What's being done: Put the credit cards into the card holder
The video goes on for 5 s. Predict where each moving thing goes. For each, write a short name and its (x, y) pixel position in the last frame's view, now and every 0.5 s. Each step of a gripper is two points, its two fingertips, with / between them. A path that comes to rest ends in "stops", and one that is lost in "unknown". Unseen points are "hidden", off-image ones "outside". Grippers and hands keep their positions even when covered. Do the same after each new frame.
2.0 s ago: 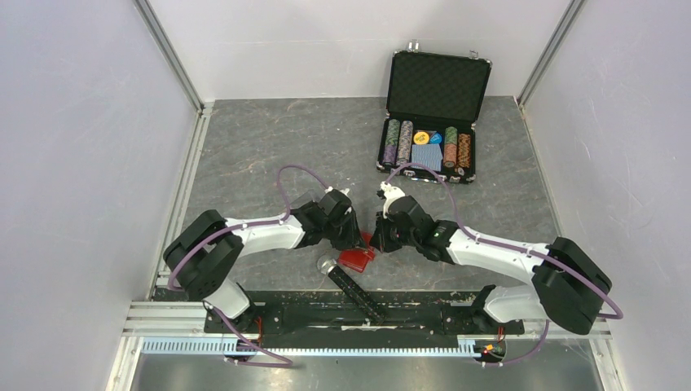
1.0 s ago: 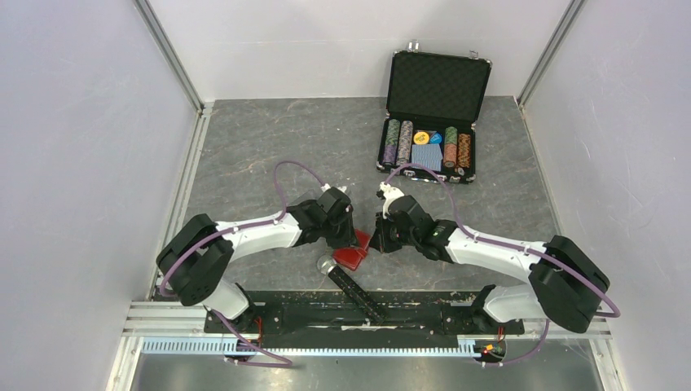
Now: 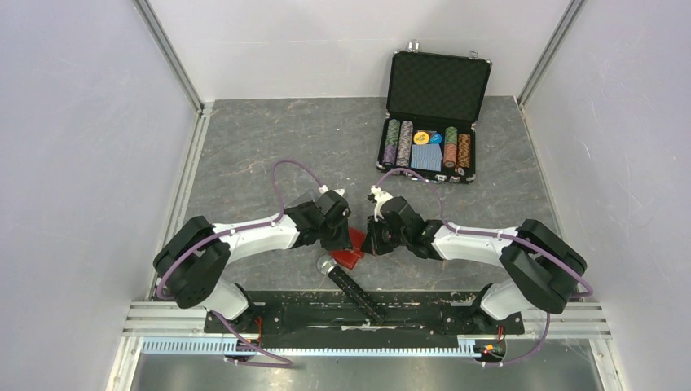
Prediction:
robot's right gripper: (361, 248)/(361, 248) (358, 244)/(358, 244) (355, 237)/(355, 237) (356, 238)/(356, 238) (357, 239)/(357, 239) (354, 244)/(354, 244) (353, 245)/(353, 245) (350, 243)/(350, 243) (350, 240)/(350, 240) (351, 243)/(351, 243) (356, 242)/(356, 242)

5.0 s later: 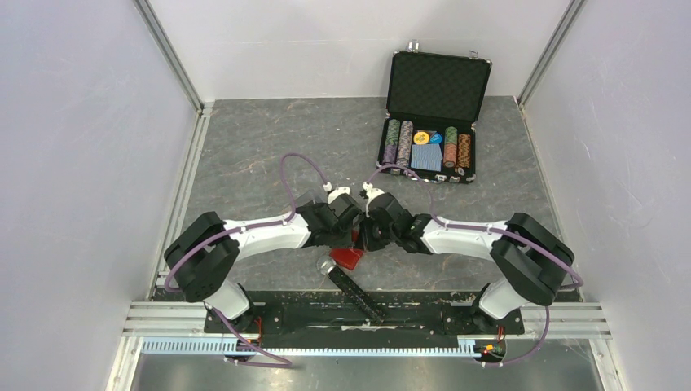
robot's left gripper: (349, 243)/(349, 243) (346, 242)/(346, 242) (347, 242)/(349, 242) (349, 247)/(352, 247) (353, 246)/(353, 246) (350, 246)/(350, 246) (347, 246)/(347, 246) (346, 246)/(346, 246) (343, 237)/(359, 234) (326, 204)/(341, 193) (288, 178)/(309, 171)
robot's right gripper: (356, 245)/(356, 245) (355, 239)/(355, 239) (353, 241)/(353, 241) (356, 247)/(356, 247) (356, 247)/(356, 247) (354, 246)/(354, 246) (350, 246)/(350, 246) (349, 246)/(349, 246) (358, 240)/(358, 240) (375, 218)/(399, 218) (410, 204)/(437, 205)

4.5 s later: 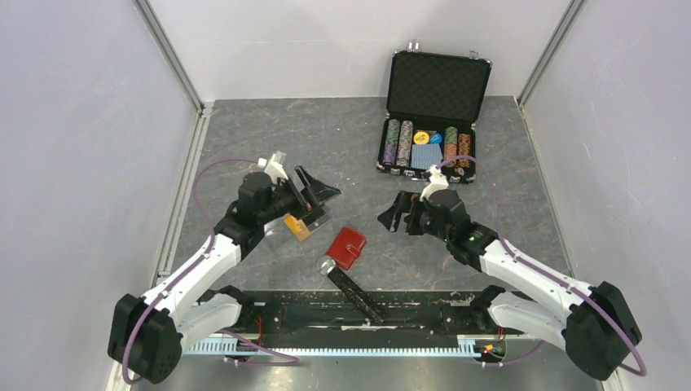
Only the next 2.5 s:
robot's left gripper: (324, 202)/(338, 191) (284, 175)/(306, 169) (254, 177)/(282, 172) (251, 175)/(279, 174) (244, 178)/(272, 176) (242, 188)/(269, 185)
robot's right gripper: (379, 217)/(403, 217) (414, 201)/(442, 202) (461, 215)/(491, 218) (467, 190)/(499, 194) stops

